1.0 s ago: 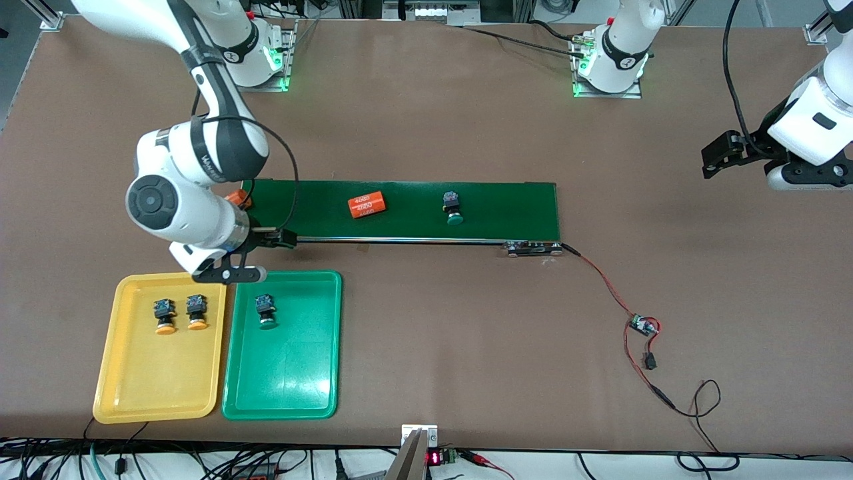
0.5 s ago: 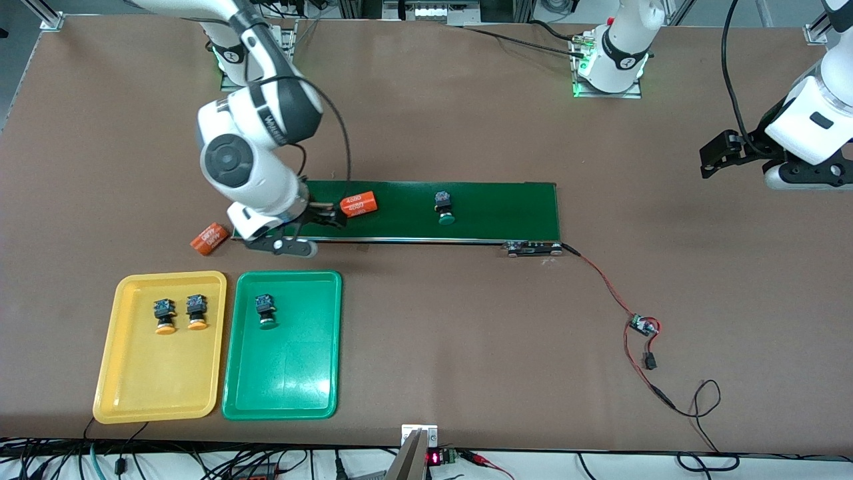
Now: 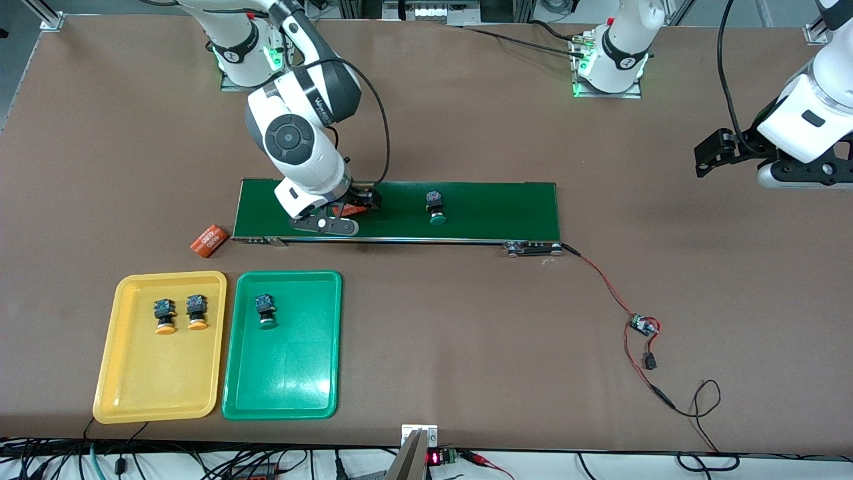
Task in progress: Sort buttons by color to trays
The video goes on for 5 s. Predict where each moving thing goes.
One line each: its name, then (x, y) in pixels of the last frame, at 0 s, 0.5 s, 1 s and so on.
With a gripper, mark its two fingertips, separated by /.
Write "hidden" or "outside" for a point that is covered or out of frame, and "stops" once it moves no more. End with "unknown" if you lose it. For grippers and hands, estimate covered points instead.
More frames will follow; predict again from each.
green push button: (435, 208) (427, 208) (419, 208) (412, 208) (404, 208) (393, 214) (380, 223) (347, 255) (310, 292) (304, 305) (307, 307)
orange cylinder: (349, 205) (341, 205) (333, 205) (324, 204) (315, 204) (307, 204) (299, 203) hidden hidden hidden hidden
robot's left gripper: (699, 173)/(756, 173) (699, 173)/(756, 173) (699, 172)/(755, 173) (699, 172)/(755, 172) (694, 171)/(751, 172) (695, 171)/(751, 172) (692, 172)/(748, 173) (693, 173)/(749, 174) (695, 179)/(752, 180) (697, 180)/(754, 181) (714, 186)/(771, 189)
robot's right gripper: (331, 203)/(369, 208) (350, 197)/(388, 200) (367, 196)/(403, 199) (375, 195)/(411, 197) (377, 197)/(412, 199) (383, 207)/(405, 208) (378, 222)/(393, 224) (318, 269)/(333, 270) (303, 300)/(318, 301) (298, 306)/(313, 307) (271, 306)/(308, 308)

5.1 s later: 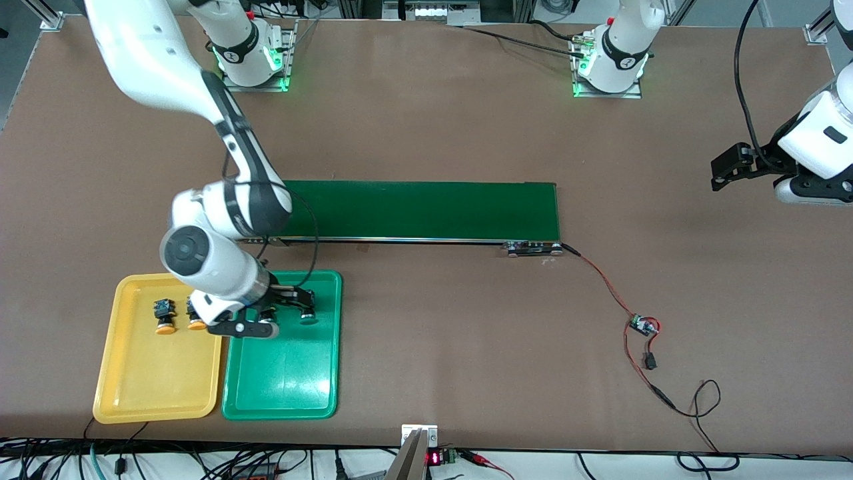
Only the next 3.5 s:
orange cylinder: hidden (260, 203) (252, 203) (239, 207) (224, 212) (211, 214) (204, 202) (208, 195)
orange cylinder: hidden (208, 239) (208, 239) (207, 240) (205, 241) (202, 240) (183, 231) (169, 223)
robot's right gripper: (264, 303)/(302, 306) (158, 257)/(202, 267) (38, 208)/(88, 217) (21, 173)/(76, 178) (29, 155)/(83, 159) (42, 154)/(96, 156) stops

